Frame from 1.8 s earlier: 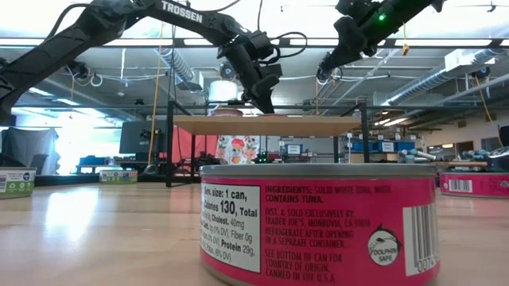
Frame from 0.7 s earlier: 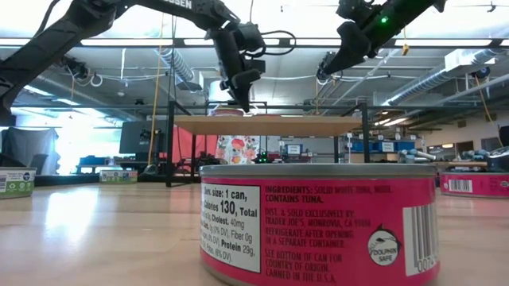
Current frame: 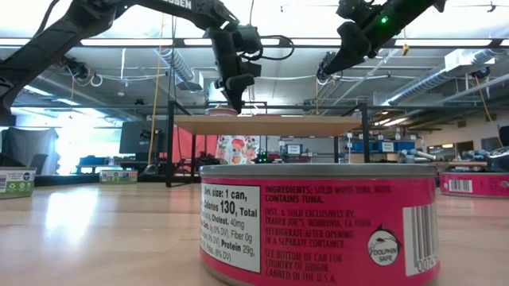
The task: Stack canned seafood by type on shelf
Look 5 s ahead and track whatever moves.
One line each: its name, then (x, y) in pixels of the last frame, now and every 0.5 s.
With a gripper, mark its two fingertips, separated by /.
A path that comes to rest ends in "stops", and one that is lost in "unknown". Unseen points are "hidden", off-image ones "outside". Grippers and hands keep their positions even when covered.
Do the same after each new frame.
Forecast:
robot's left gripper: (238, 113)/(238, 113) (237, 97)/(237, 97) (242, 108)/(242, 108) (241, 108)/(241, 108) (264, 105)/(264, 105) (261, 109)/(261, 109) (258, 116)/(258, 116) (255, 98)/(255, 98) (271, 79)/(271, 79) (266, 70)/(266, 70) (245, 78)/(245, 78)
robot's right gripper: (325, 74)/(325, 74) (326, 75)/(326, 75) (325, 73)/(325, 73) (325, 73)/(325, 73) (325, 73)/(325, 73) (325, 73)/(325, 73) (325, 73)/(325, 73) (325, 72)/(325, 72) (328, 72)/(328, 72) (336, 105)/(336, 106) (329, 108)/(329, 108)

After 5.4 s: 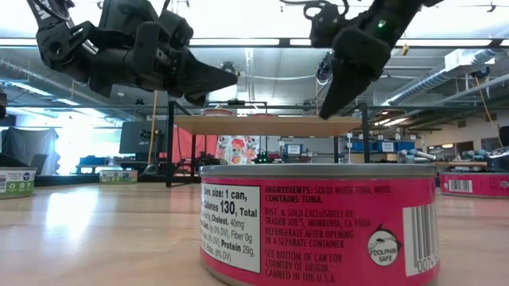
robot's left gripper: (236, 79)/(236, 79) (239, 67)/(239, 67) (246, 60)/(246, 60) (246, 63)/(246, 63) stops
robot's right gripper: (322, 119)/(323, 120) (350, 141)/(349, 138) (359, 154)/(353, 153) (362, 170)/(357, 165) (362, 180)/(357, 176) (350, 171)/(350, 171) (312, 133)/(312, 133) (310, 125)/(310, 125) (310, 133)/(312, 137) (307, 110)/(318, 129) (318, 116)/(334, 133)

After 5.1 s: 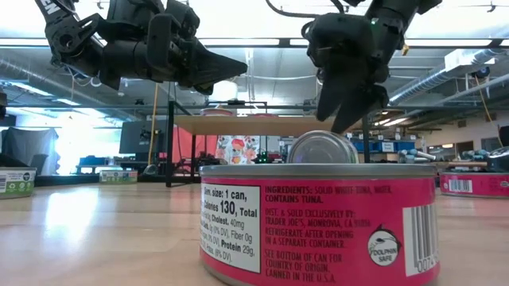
silver can with pale label: (322, 162) (321, 162) (315, 151) (301, 101) (301, 95) (307, 112) (307, 116) (307, 120) stops
robot's right gripper: (319, 121)/(333, 136) (315, 140)/(325, 147) (317, 132)/(319, 136) (293, 63)/(295, 60) (298, 90)/(298, 85) (306, 111)/(306, 105) (306, 114)/(306, 106) (306, 115)/(307, 105) (300, 108)/(302, 99) (290, 104)/(290, 103) (284, 114)/(284, 114)

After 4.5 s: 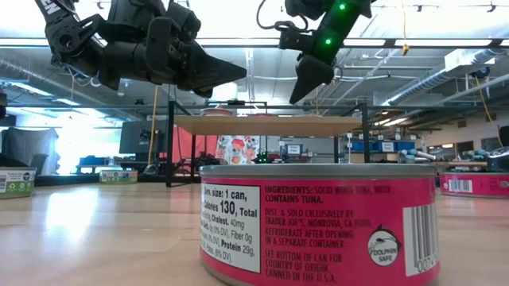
pink tuna can: (476, 184) (476, 184) (476, 184) (476, 184) (476, 184) (454, 179) (397, 165) (340, 151) (332, 157) (331, 163) (328, 166)
robot's left gripper: (245, 72)/(245, 72) (244, 76)/(244, 76) (235, 72)/(235, 72) (226, 88)/(225, 88) (225, 88)/(225, 88) (225, 92)/(225, 92) (232, 86)/(232, 86) stops
robot's right gripper: (290, 104)/(290, 103) (284, 114)/(284, 114) (314, 118)/(314, 118) (404, 155)/(403, 156) (453, 157)/(455, 154) (458, 185)/(461, 181) (409, 157)/(409, 157) (328, 114)/(328, 115) (340, 134)/(340, 134) (339, 138)/(341, 146) (345, 150)/(359, 162)

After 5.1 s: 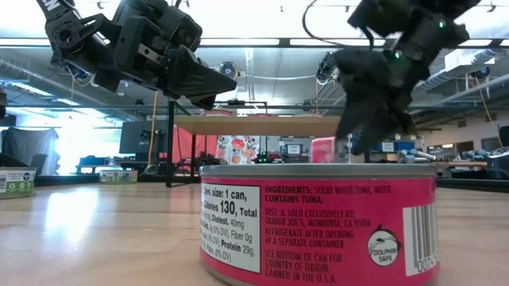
robot's right gripper: (336, 138)/(352, 153) (323, 124)/(347, 139) (340, 136)/(360, 147) (333, 165)/(335, 166) (334, 131)/(341, 133) (316, 141)/(340, 152) (323, 145)/(346, 152) (318, 127)/(344, 140) (312, 146)/(339, 156) (333, 137)/(351, 143) (320, 152)/(347, 159)

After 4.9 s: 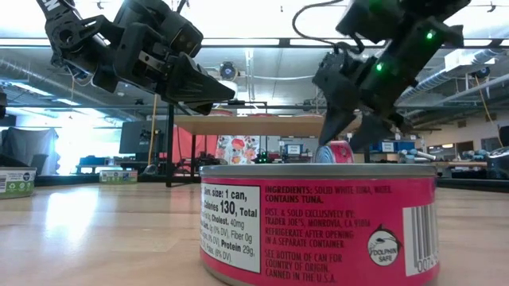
pink tuna can: (334, 166) (326, 155) (300, 111) (269, 61) (266, 77) (263, 94) (262, 104) (262, 105) stops
robot's left gripper: (232, 93)/(231, 93) (234, 88)/(234, 88) (236, 75)/(236, 75) (234, 65)/(234, 65) stops
robot's right gripper: (320, 146)/(345, 154) (328, 155)/(340, 157) (288, 68)/(292, 68) (269, 65)/(270, 58) (263, 99)/(262, 92) (264, 105)/(264, 98) (265, 109)/(264, 96) (262, 107)/(262, 93) (263, 107)/(266, 95) stops

